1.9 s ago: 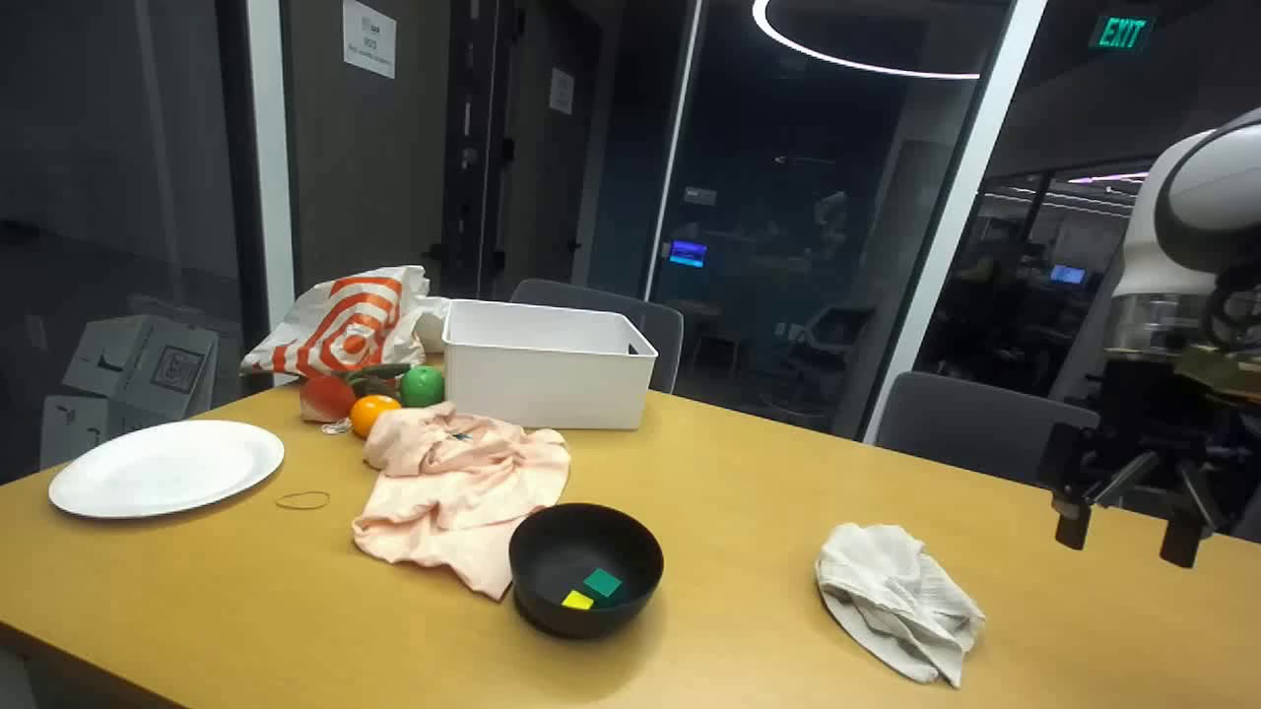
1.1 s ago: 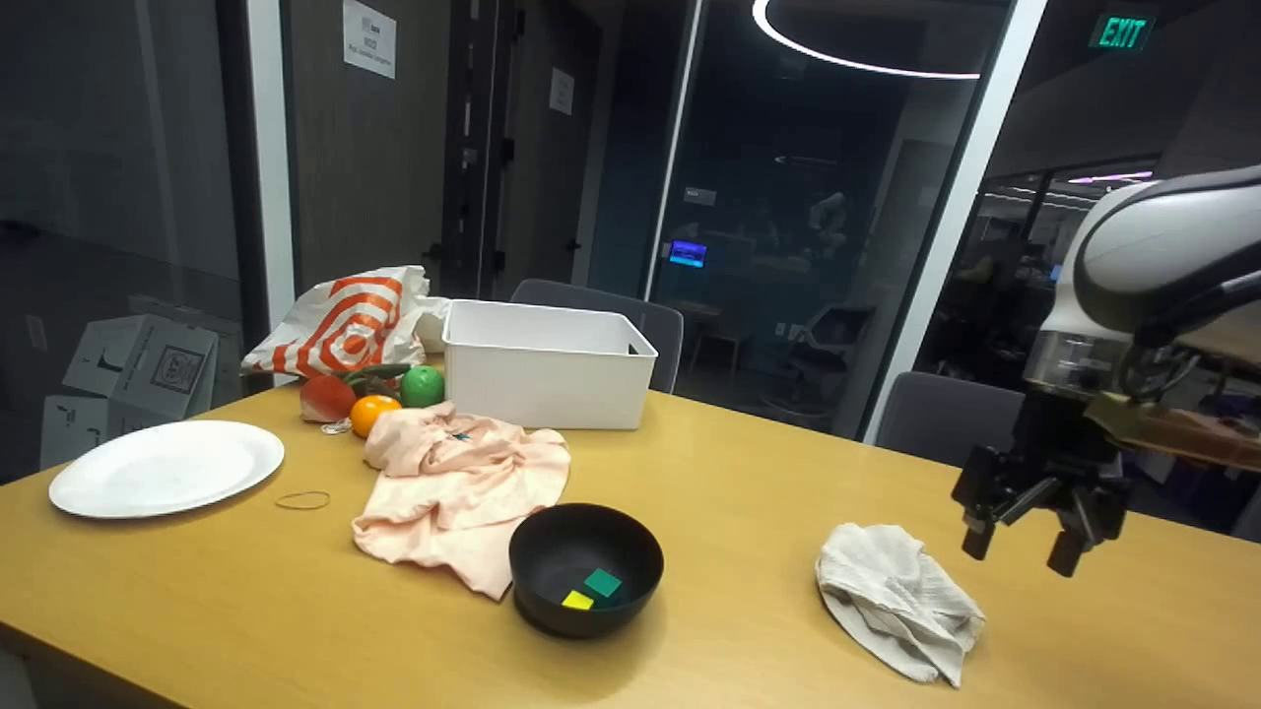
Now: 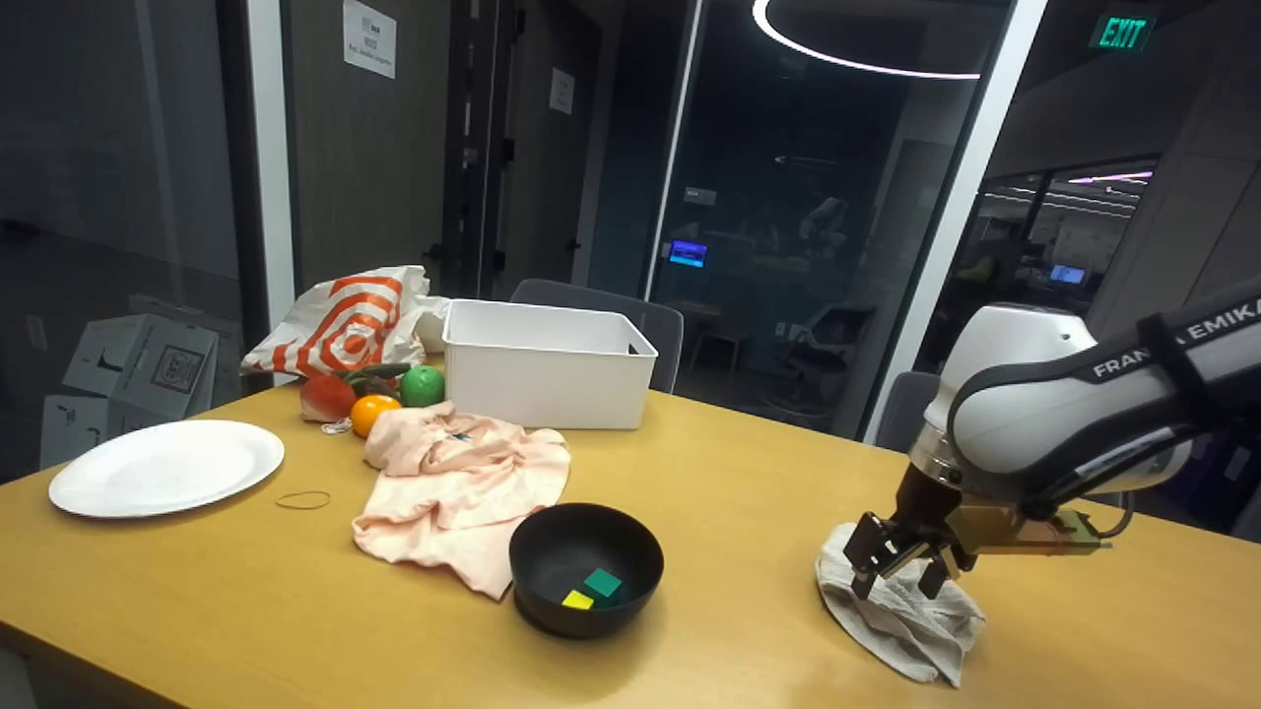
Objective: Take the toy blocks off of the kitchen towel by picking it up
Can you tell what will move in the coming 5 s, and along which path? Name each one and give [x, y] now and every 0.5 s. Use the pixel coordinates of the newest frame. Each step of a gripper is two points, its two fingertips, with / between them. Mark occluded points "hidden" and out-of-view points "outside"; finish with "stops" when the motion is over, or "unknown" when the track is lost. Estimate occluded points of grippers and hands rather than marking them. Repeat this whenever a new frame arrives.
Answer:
light gray kitchen towel: [898, 599] [898, 599] [904, 600] [900, 591] [889, 576] [873, 557] [852, 535] [841, 524] stops
gripper: [923, 591]/[861, 594] [912, 595]/[865, 598] [901, 602]/[889, 602] [919, 563]/[914, 564] [898, 481]/[893, 483] [846, 439]/[842, 442] [861, 420]/[855, 426] [883, 423]/[851, 451] [879, 463]/[830, 492] [874, 536]/[819, 555] [882, 529]/[826, 542]

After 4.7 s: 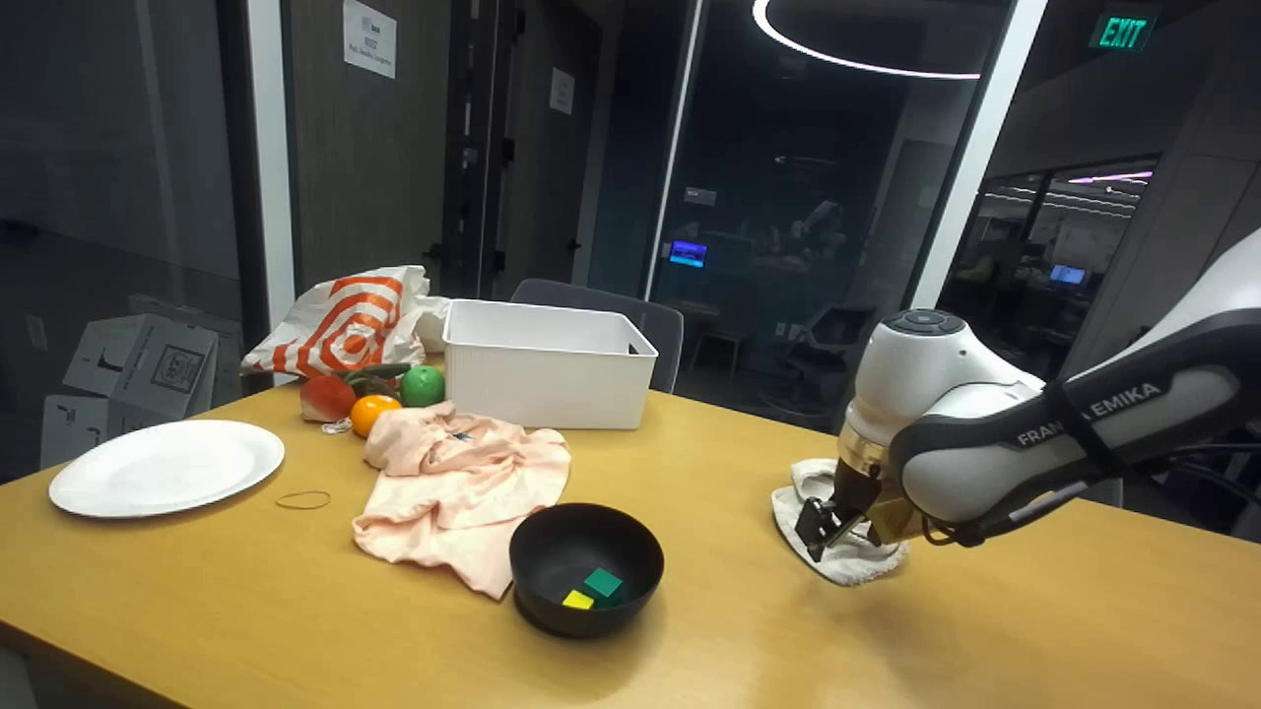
gripper: [870, 540]/[815, 556] [891, 524]/[834, 536] [892, 522]/[834, 527] [884, 528]/[826, 519] [860, 520]/[836, 515] [856, 519]/[845, 517] [869, 483]/[858, 482] [875, 490]/[848, 489] [887, 501]/[829, 499] [878, 517]/[829, 514] [859, 519]/[844, 518]

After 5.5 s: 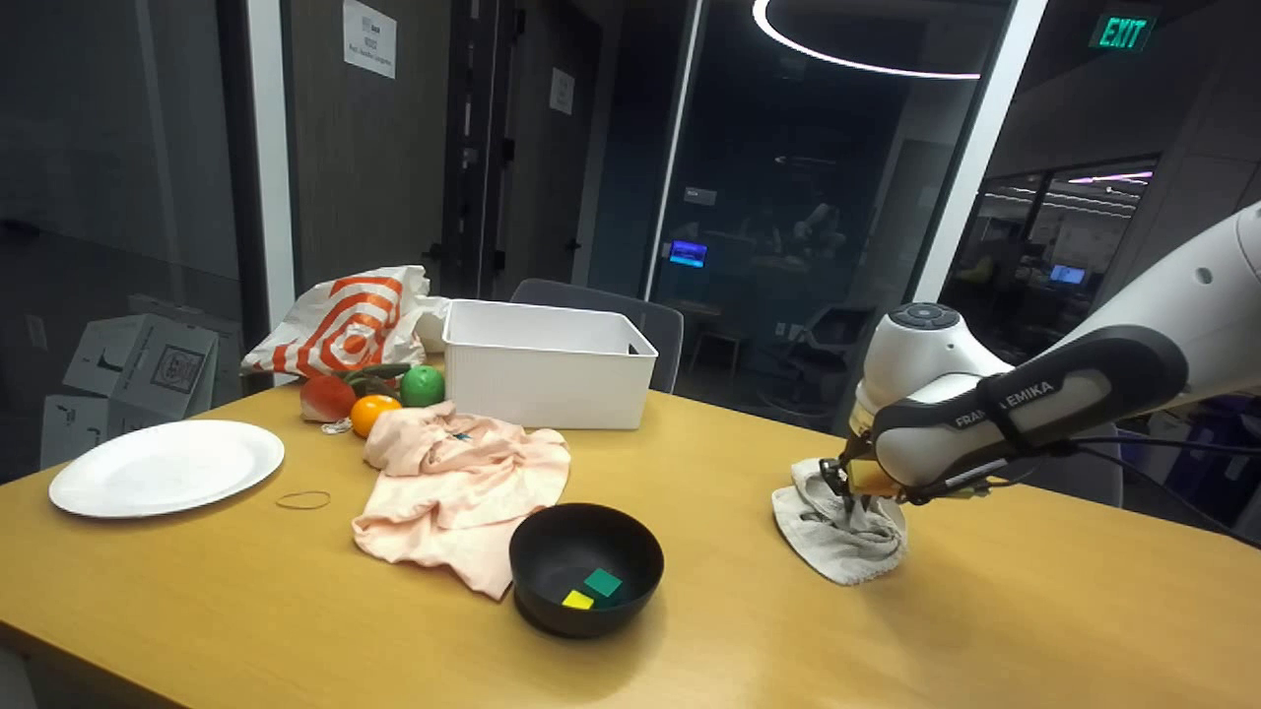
light gray kitchen towel: [841, 524] [841, 524] [841, 524] [841, 524] [841, 524] [841, 524] [843, 524] [845, 521] [877, 520] [915, 508] [957, 516]
gripper: [860, 508]/[848, 507] [878, 481]/[866, 482] [876, 478]/[853, 479] [871, 511]/[816, 504] [862, 546]/[804, 542] [864, 542]/[808, 549] [866, 556]/[815, 560] [855, 560]/[836, 560] [923, 563]/[917, 565] [989, 507]/[981, 509] [1050, 425]/[1042, 428]

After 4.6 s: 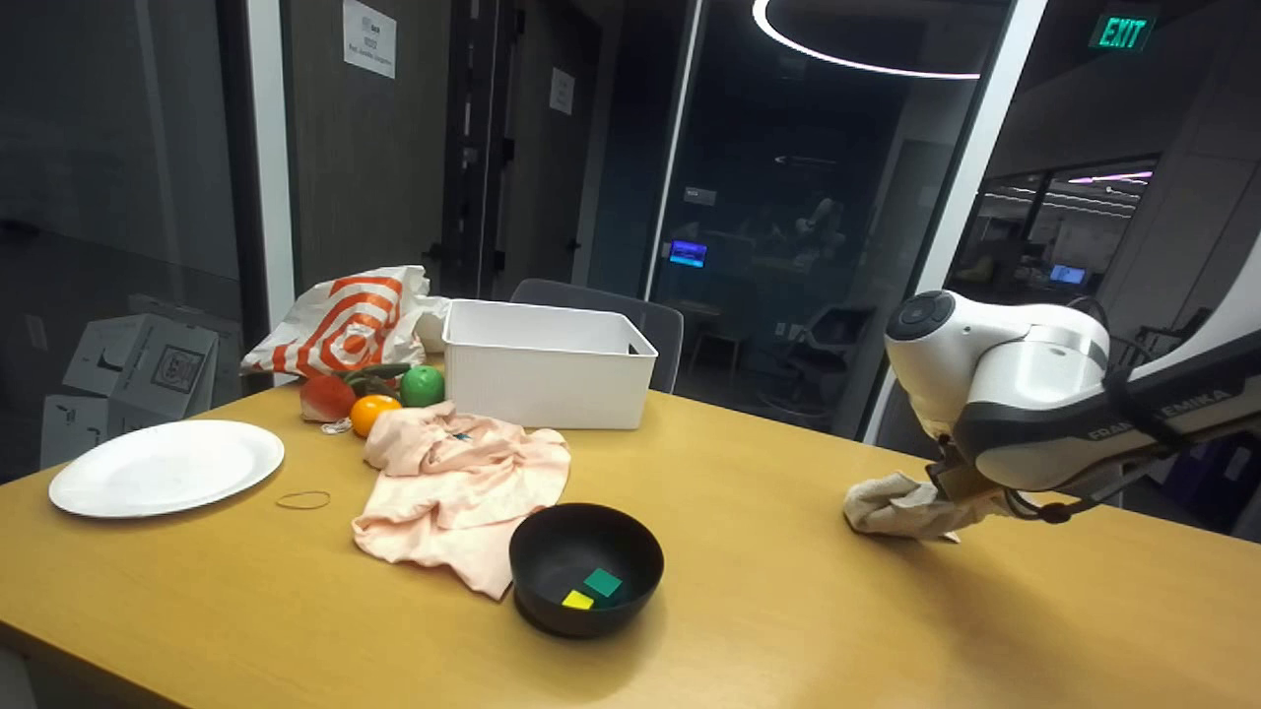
light gray kitchen towel: [922, 506] [965, 519] [1009, 532] [989, 547] [969, 563] [969, 563] [969, 563] [969, 563] [968, 561] [965, 556] [957, 546]
gripper: [999, 489]/[992, 492] [1062, 415]/[1054, 418] [1090, 456]/[1080, 459] [1027, 495]/[1022, 496] [974, 530]/[959, 531] [967, 582]/[915, 585] [990, 568]/[919, 560] [978, 560]/[908, 543] [961, 562]/[916, 551] [935, 555]/[929, 554] [935, 512]/[929, 510]

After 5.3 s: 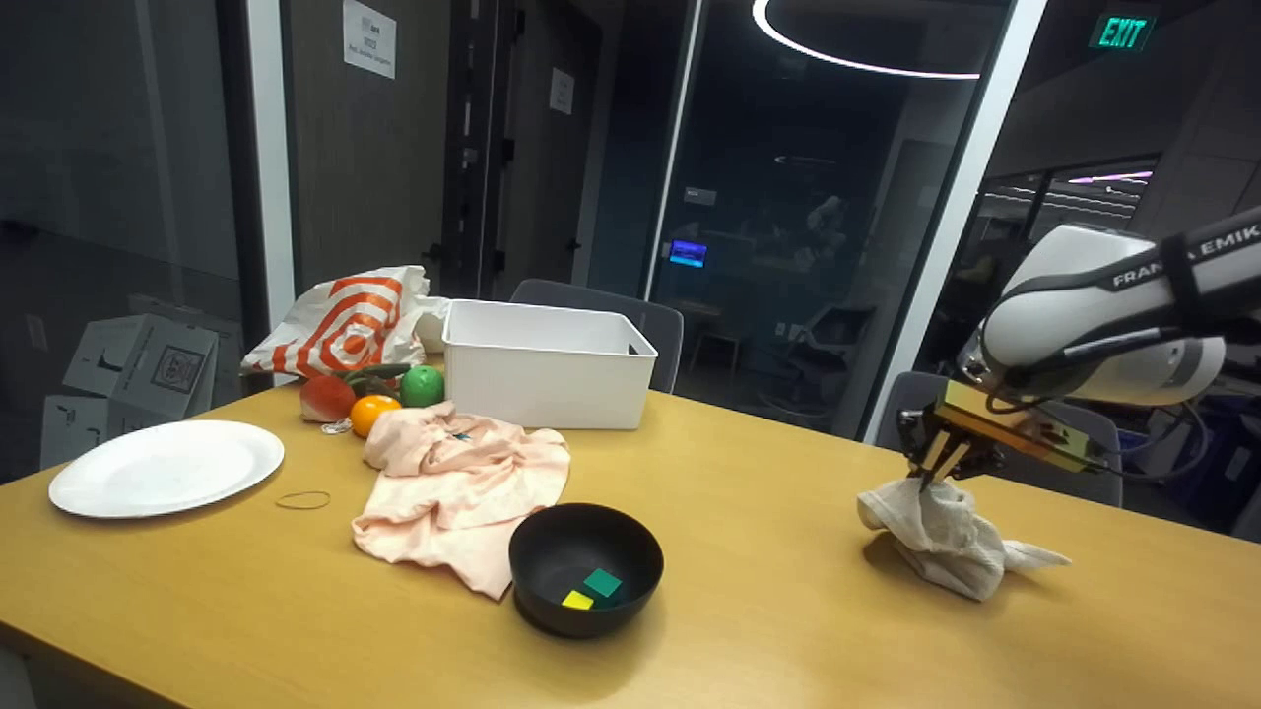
light gray kitchen towel: [948, 536] [876, 538] [889, 571] [931, 598] [978, 613] [985, 619] stops
gripper: [918, 488]/[912, 485] [891, 483]/[885, 478] [952, 581]/[947, 578] [1021, 611]/[1015, 609] [1095, 585]/[1076, 583] [1110, 553]/[1039, 549] [1028, 567]/[940, 547] [982, 617]/[894, 590] [1012, 641]/[920, 618] [1017, 615]/[930, 592] [1013, 620]/[956, 604]

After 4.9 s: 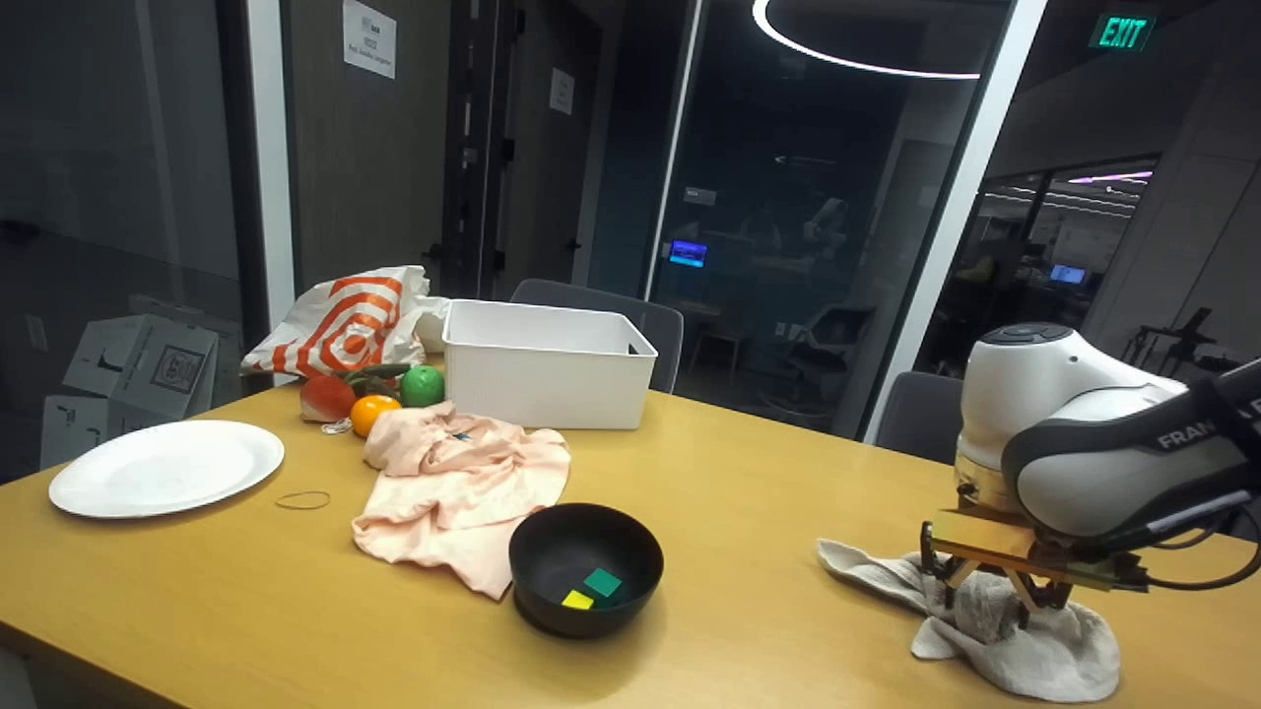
light gray kitchen towel: [991, 624] [996, 612] [1001, 598] [1000, 584] [965, 580] [930, 577] [896, 572] [863, 566] [847, 563] stops
gripper: [1020, 620]/[950, 601] [997, 613]/[977, 608] [1028, 547]/[1017, 544] [1008, 504]/[997, 501] [956, 509]/[947, 504] [903, 496]/[895, 491] [877, 485]/[869, 482] [814, 487]/[797, 476] [866, 530]/[824, 494] [848, 535]/[800, 516] [859, 533]/[808, 540]

